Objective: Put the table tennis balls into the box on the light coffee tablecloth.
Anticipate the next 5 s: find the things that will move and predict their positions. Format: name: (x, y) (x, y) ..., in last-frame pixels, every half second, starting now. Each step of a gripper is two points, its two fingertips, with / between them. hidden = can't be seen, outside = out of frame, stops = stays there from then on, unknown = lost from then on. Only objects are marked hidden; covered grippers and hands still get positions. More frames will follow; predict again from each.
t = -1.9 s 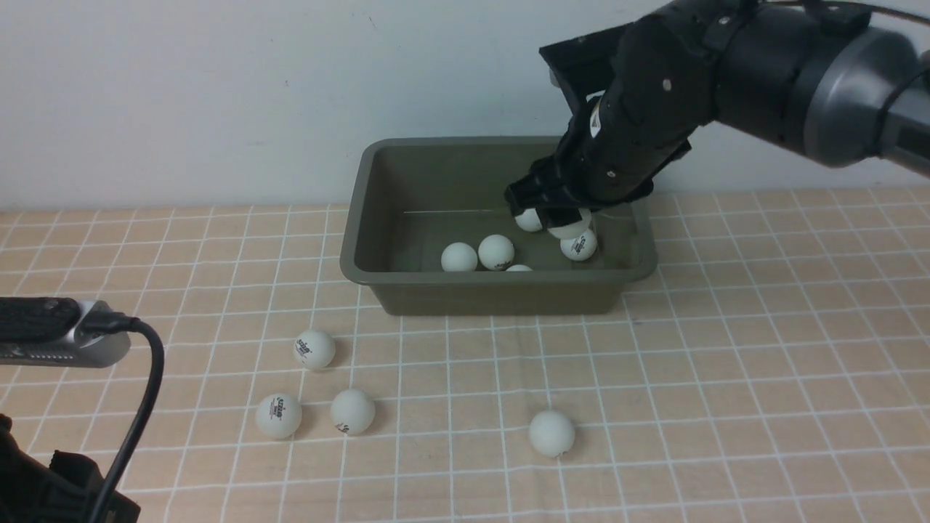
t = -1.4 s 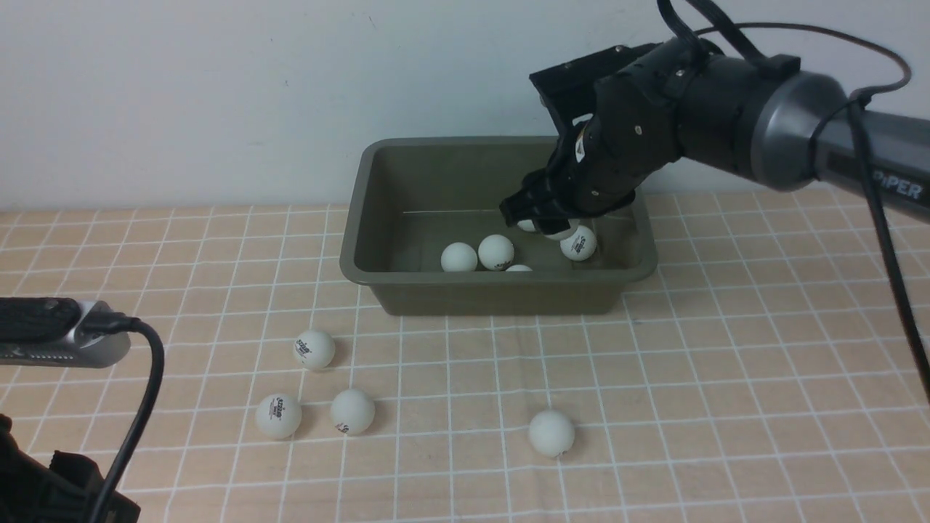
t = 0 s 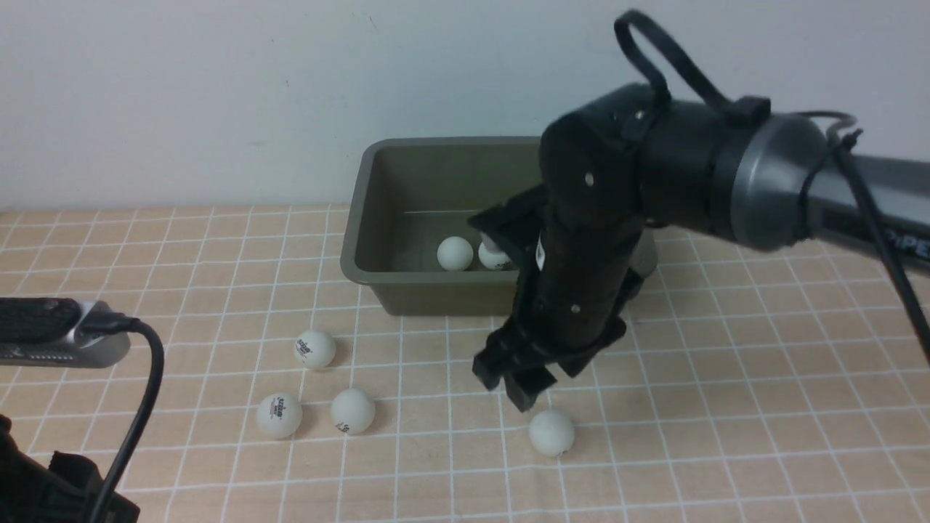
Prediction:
white table tennis ball: (551, 433) (551, 433) (551, 433) hidden hidden hidden (528, 279) (515, 280) (503, 280) (500, 280) (513, 280)
robot's left gripper: (63, 522)/outside outside outside outside outside (78, 516)/(139, 521) (103, 473)/(160, 480) (178, 428)/(224, 438) (189, 395)/(233, 403) (230, 383)/(275, 404) (233, 386)/(286, 408)
robot's right gripper: (525, 392)/(568, 364) (529, 418)/(569, 388) (529, 435)/(567, 404) (537, 445)/(568, 419) (508, 225)/(544, 199) (555, 234)/(589, 220) (536, 239)/(577, 223) (597, 6)/outside outside outside outside

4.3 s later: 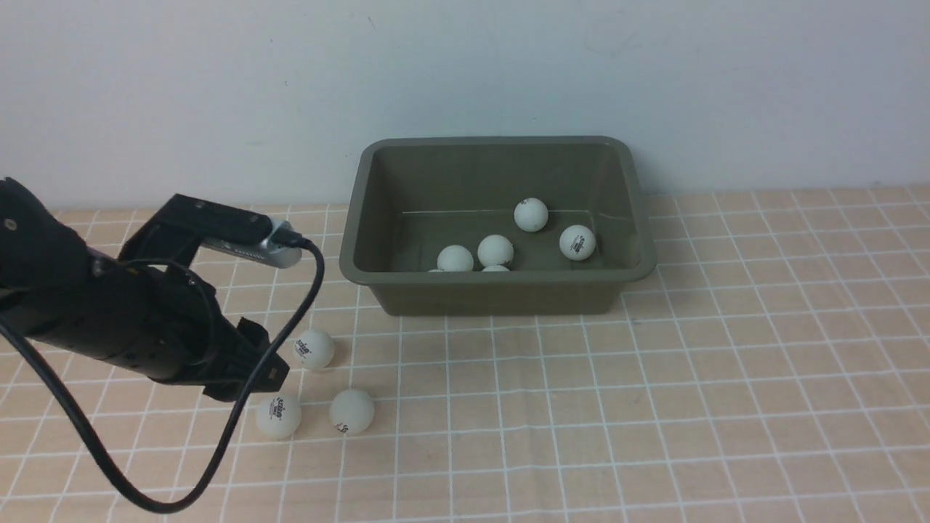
white table tennis ball: (496, 280) (508, 280) (520, 280) (533, 280) stops
white table tennis ball: (278, 415) hidden hidden hidden hidden hidden hidden (446, 251) (424, 233) (407, 217) (408, 210)
robot's left gripper: (242, 362)/(283, 376) (225, 385)/(278, 409) (252, 403)/(304, 423) (268, 406)/(313, 423) (285, 399)/(316, 412) (401, 174)/(434, 184) (445, 228)/(475, 241) (444, 205)/(482, 223) (311, 273)/(351, 297) (318, 363)/(360, 380) (352, 395)/(392, 413)

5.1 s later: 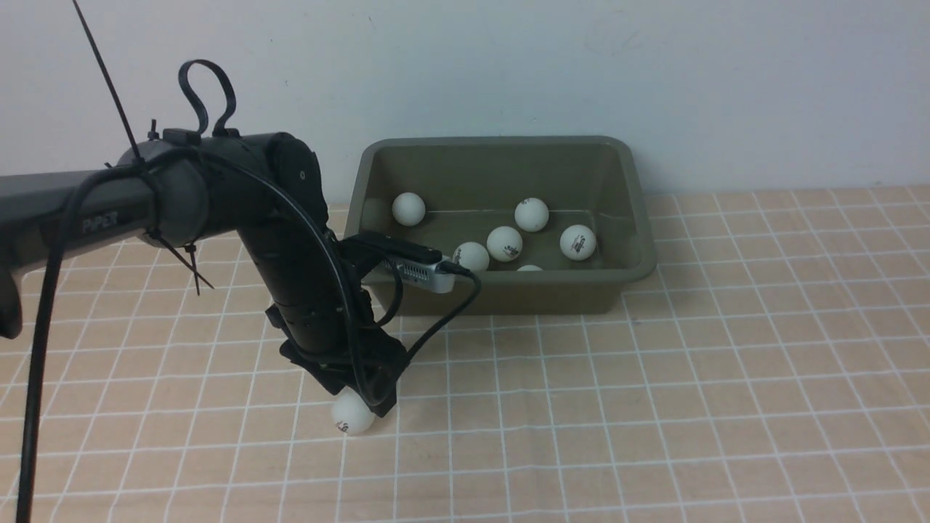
white table tennis ball: (352, 411) (352, 411) (351, 411) (350, 409) (350, 394) (405, 228) (414, 249) stops
robot's left gripper: (352, 394)/(392, 413) (342, 390)/(383, 410) (342, 390)/(382, 410) (339, 417)/(379, 437) (343, 407)/(374, 422) (402, 229)/(435, 242) (420, 232)/(456, 247) (405, 209)/(451, 229) (286, 216)/(325, 226) (279, 349)/(313, 356) (288, 335)/(321, 353)

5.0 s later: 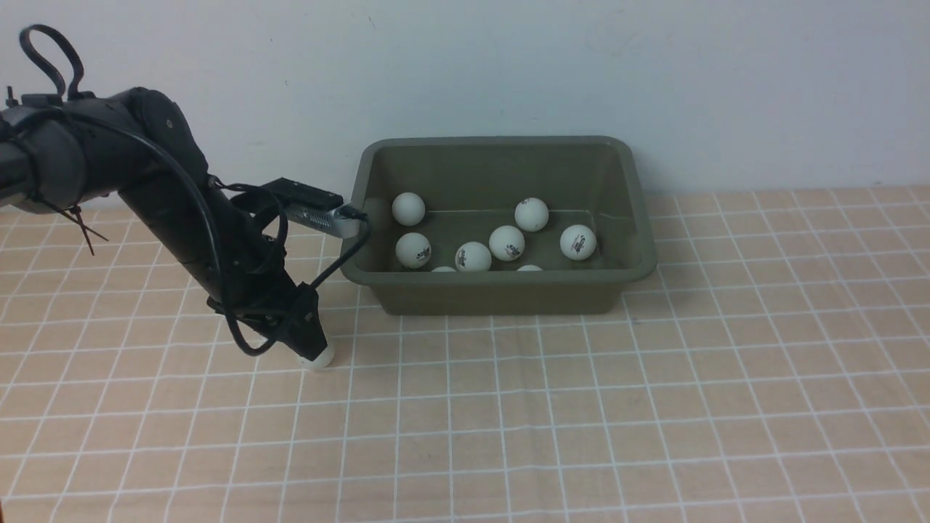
white table tennis ball: (314, 349) (314, 349) (314, 349) (314, 349) hidden (323, 247) hidden hidden (478, 212) (500, 214) (513, 215)
robot's left gripper: (288, 335)/(321, 353) (290, 312)/(331, 336) (301, 307)/(341, 330) (306, 331)/(345, 353) (315, 358)/(340, 370) (307, 336)/(333, 345) (373, 192)/(400, 194) (426, 195)/(463, 211) (414, 189)/(439, 205) (381, 153)/(381, 153) (302, 296)/(302, 296)

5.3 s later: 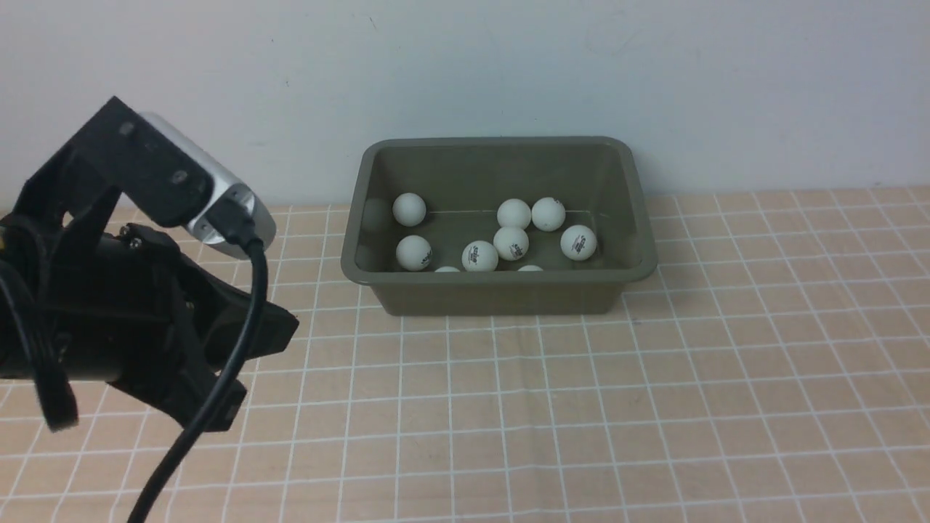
robot's left gripper: (288, 326)/(288, 326) (243, 421)/(243, 421) (156, 361)/(156, 361) (11, 458)/(11, 458) outside outside stops

